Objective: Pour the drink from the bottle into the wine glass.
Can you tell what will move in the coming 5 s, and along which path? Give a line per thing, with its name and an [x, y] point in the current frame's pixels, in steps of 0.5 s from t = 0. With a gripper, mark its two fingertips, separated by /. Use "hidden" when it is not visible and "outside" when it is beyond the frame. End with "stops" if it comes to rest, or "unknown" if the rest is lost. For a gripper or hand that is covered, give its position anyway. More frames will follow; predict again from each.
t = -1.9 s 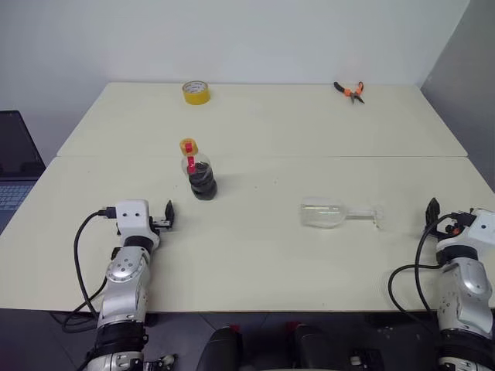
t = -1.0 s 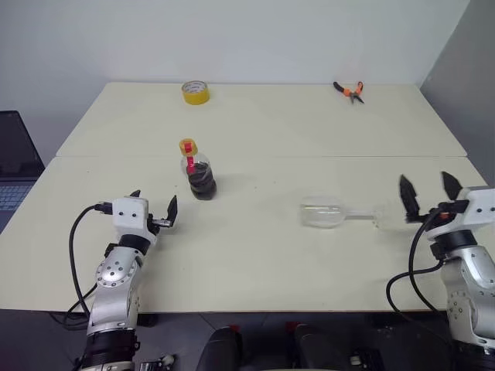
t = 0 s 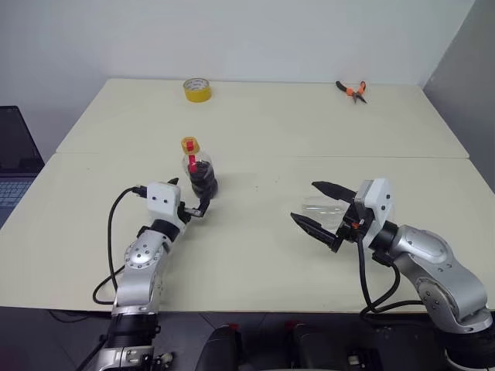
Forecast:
clear bottle of dark drink: [200, 172] [200, 172] [202, 169] [222, 175] [241, 186] [245, 187] [245, 188] [241, 188] [239, 187] [235, 184] [234, 185]
yellow bottle cap with red mark: [189, 146] [191, 145] [192, 143] [221, 150] [249, 163] [254, 165] [256, 165] [250, 165] [248, 165] [243, 162] [243, 163]
left gripper: [178, 178]/[210, 188] [187, 170]/[221, 174] [190, 168]/[214, 171] [210, 172]/[233, 179] [230, 183]/[251, 194] [235, 185]/[254, 196] [234, 185]/[254, 196] [230, 186]/[249, 197] [228, 185]/[248, 195] [223, 184]/[243, 192] [223, 184]/[243, 193]
right gripper: [290, 213]/[312, 183] [281, 217]/[299, 185] [278, 212]/[297, 179] [279, 186]/[303, 160] [247, 167]/[275, 149] [233, 164]/[263, 151] [241, 161]/[257, 153] [237, 165]/[245, 154] [235, 180]/[251, 158] [230, 172]/[255, 153] [226, 165]/[254, 152]

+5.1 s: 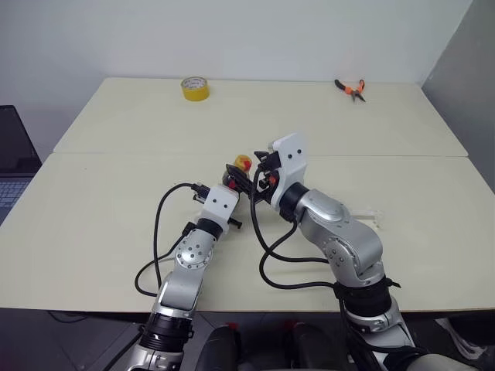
right gripper: [226, 164]/[254, 152] [233, 162]/[249, 155] [229, 164]/[238, 153] [233, 172]/[246, 152] [236, 171]/[261, 146] [236, 159]/[267, 140] [246, 163]/[276, 144] [256, 158]/[287, 142] [234, 155]/[266, 137] [239, 159]/[270, 141] [241, 169]/[270, 148]

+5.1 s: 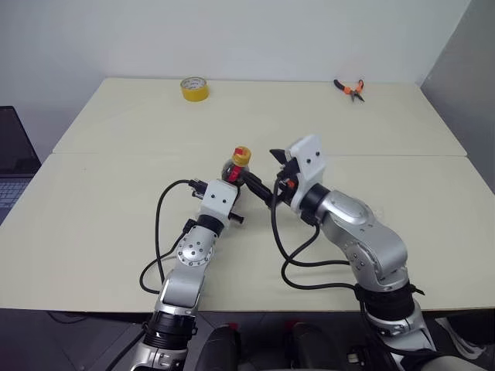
clear bottle of dark drink: [234, 179] [234, 179] [234, 179] [234, 180] [235, 180] [235, 180] [235, 180] [233, 176] [221, 166] stops
yellow bottle cap with red mark: [241, 155] [242, 155] [242, 155] [242, 156] [243, 157] [244, 156] [246, 152] [276, 152] [394, 179] [404, 216] [402, 240]
left gripper: [222, 179]/[243, 186] [222, 179]/[243, 186] [222, 179]/[243, 187] [222, 180]/[243, 187] [224, 180]/[244, 188] [224, 180]/[244, 188] [224, 180]/[244, 188] [221, 178]/[242, 185] [207, 168]/[230, 171] stops
right gripper: [241, 172]/[269, 150] [234, 157]/[265, 138] [234, 158]/[265, 142] [234, 161]/[265, 146] [227, 160]/[256, 149] [231, 156]/[251, 149] [237, 151]/[253, 147] [266, 152]/[282, 146] [384, 176]/[403, 174] [394, 211]/[416, 213] [391, 234]/[418, 240]

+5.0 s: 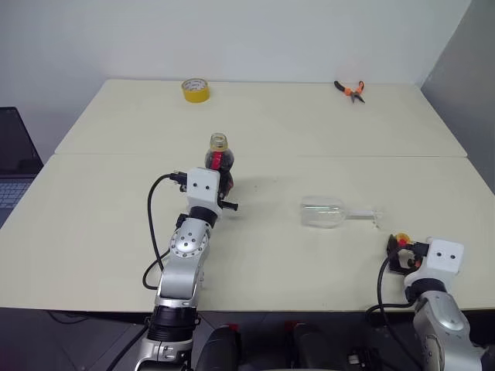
clear bottle of dark drink: [220, 166] [213, 167] [190, 171] [180, 164] [180, 162] [179, 162] [183, 162] [182, 162] [182, 162] [180, 162] [178, 163]
clear wine glass: [338, 213] [338, 213] [338, 213] [338, 213] [338, 213] [338, 213] [338, 213] [338, 212] [337, 205] [334, 199] [325, 182]
left gripper: [207, 168]/[230, 171] [200, 169]/[223, 171] [176, 172]/[200, 172] [166, 165]/[190, 166] [161, 162]/[193, 161] [172, 181]/[207, 182] [202, 197]/[232, 208] [236, 186]/[261, 209] [243, 186]/[267, 211] [242, 187]/[266, 210] [232, 187]/[257, 208]
right gripper: [391, 234]/[418, 240] [357, 197]/[399, 190] [275, 194]/[304, 167] [232, 198]/[257, 172] [234, 198]/[258, 172] [258, 209]/[280, 182] [318, 215]/[344, 187] [347, 231]/[366, 200] [349, 213]/[364, 182] [345, 199]/[353, 178] [336, 184]/[340, 173]

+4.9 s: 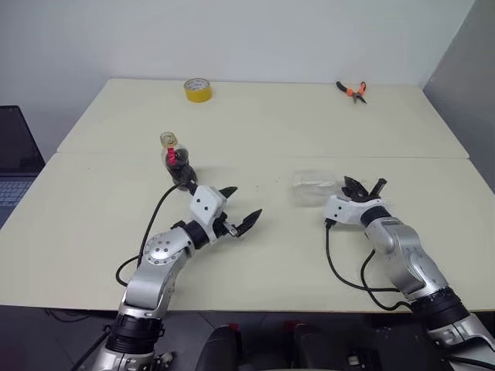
clear wine glass: [330, 189] [304, 164] [278, 166] [284, 166] stops
left gripper: [237, 187]/[262, 209] [212, 188]/[237, 208] [201, 188]/[222, 212] [204, 175]/[225, 203] [208, 166]/[229, 196] [210, 162]/[230, 193] [210, 158]/[232, 189] [187, 172]/[216, 189] [162, 187]/[198, 189] [158, 174]/[194, 178] [161, 165]/[196, 168]
right gripper: [341, 188]/[344, 176] [309, 175]/[317, 167] [267, 180]/[279, 181] [272, 180]/[285, 182] [261, 192]/[283, 180] [260, 194]/[285, 180] [272, 213]/[293, 193] [281, 224]/[303, 202] [286, 230]/[308, 204] [280, 229]/[301, 201] [276, 228]/[297, 200]

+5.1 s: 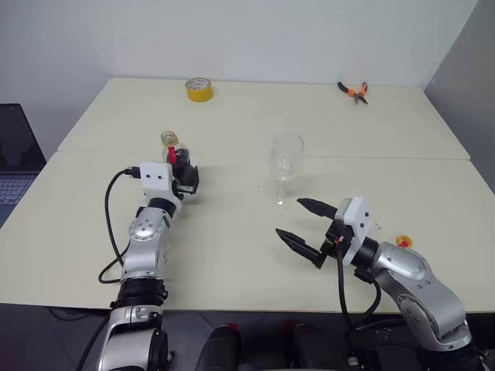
clear bottle of dark drink: [179, 162] [179, 161] [180, 157] [199, 141] [232, 120] [252, 110] stops
left gripper: [162, 164]/[196, 165] [164, 161]/[193, 162] [166, 158]/[190, 159] [186, 142]/[208, 147] [219, 119]/[237, 131] [239, 103]/[249, 120] [247, 98]/[250, 117] [253, 99]/[250, 118] [254, 102]/[247, 119] stops
right gripper: [275, 228]/[296, 199] [273, 225]/[295, 195] [273, 219]/[297, 187] [276, 212]/[302, 180] [281, 198]/[309, 169] [282, 182]/[313, 156] [276, 183]/[307, 157] [274, 184]/[305, 159] [273, 187]/[303, 160] stops

